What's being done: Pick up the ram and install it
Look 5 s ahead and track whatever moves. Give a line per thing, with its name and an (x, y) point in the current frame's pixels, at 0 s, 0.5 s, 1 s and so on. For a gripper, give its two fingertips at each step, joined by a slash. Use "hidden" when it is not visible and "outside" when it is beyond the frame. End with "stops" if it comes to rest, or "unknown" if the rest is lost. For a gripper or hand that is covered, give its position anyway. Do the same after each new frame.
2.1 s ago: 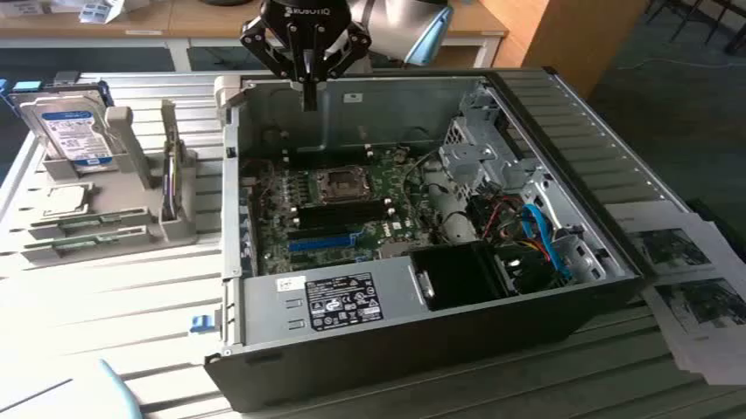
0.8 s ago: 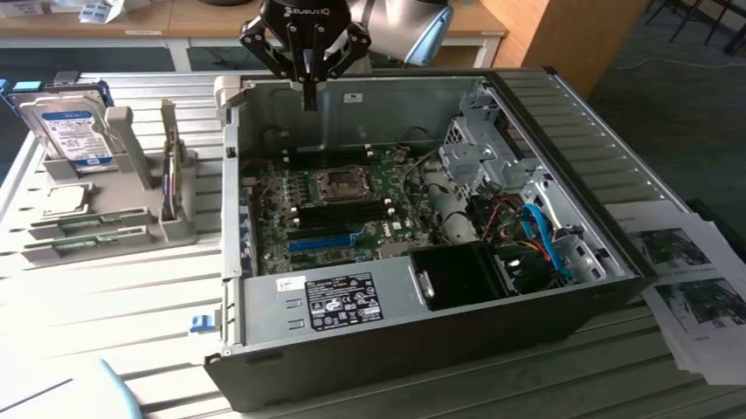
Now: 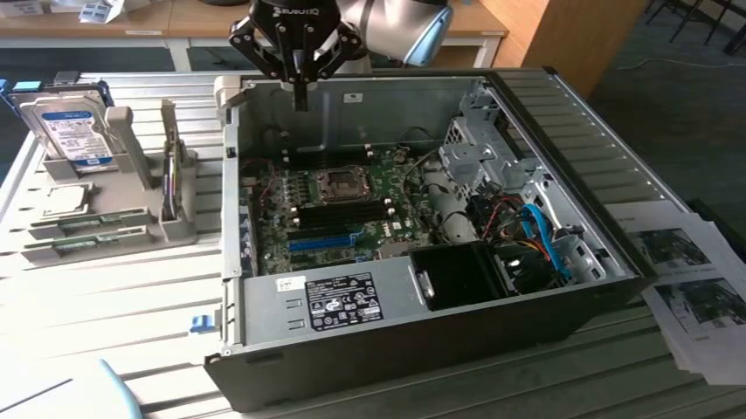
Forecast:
black Robotiq gripper: (298, 109)/(305, 109) (288, 111)/(295, 111) (276, 111)/(283, 111) (265, 111)/(272, 111) (255, 112)/(262, 112) (244, 113)/(251, 113) (232, 114)/(240, 114) (220, 114)/(228, 114) (207, 115)/(217, 114) (193, 116)/(202, 115) (178, 116)/(188, 115)

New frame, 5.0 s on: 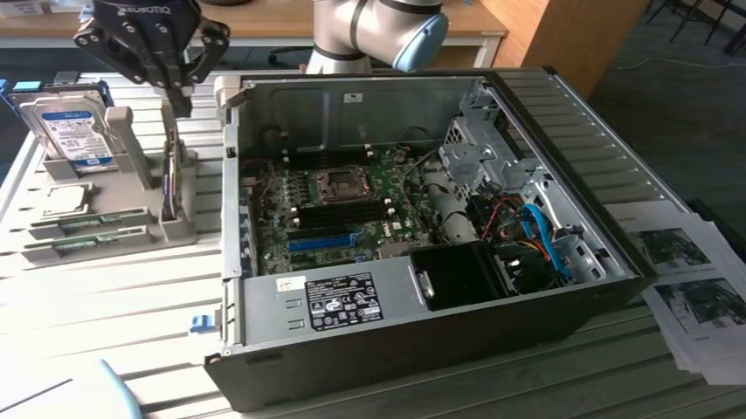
black Robotiq gripper: (178, 116)/(188, 115) (162, 117)/(171, 116) (146, 118)/(155, 116) (128, 118)/(138, 117) (111, 119)/(120, 118) (93, 120)/(103, 119) (76, 121)/(86, 120) (64, 122)/(75, 121) (52, 122)/(63, 121) (41, 123)/(51, 122) (30, 123)/(41, 122)

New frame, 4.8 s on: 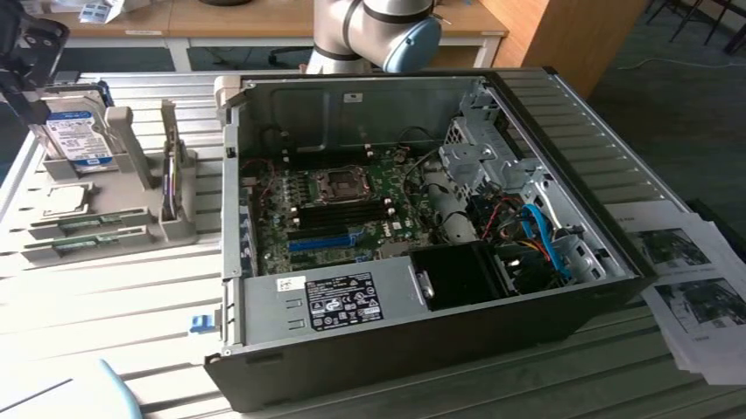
black Robotiq gripper: (34, 123)/(44, 122) (25, 123)/(36, 122) (16, 123)/(27, 122) (17, 120)/(27, 119) (17, 118)/(28, 116) (21, 111)/(32, 110) (24, 106)/(34, 105) stops

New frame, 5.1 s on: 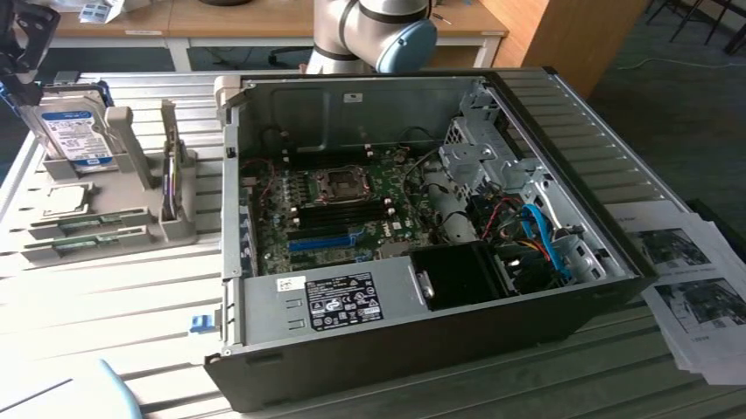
black Robotiq gripper: (27, 105)/(37, 104) (30, 108)/(41, 107) (34, 114)/(45, 113) (37, 119)/(48, 118) (40, 123)/(50, 122) (42, 127)/(52, 126) (44, 132)/(54, 130) (46, 136)/(57, 135) (49, 141)/(60, 140) (52, 145)/(63, 144) (53, 147)/(64, 146)

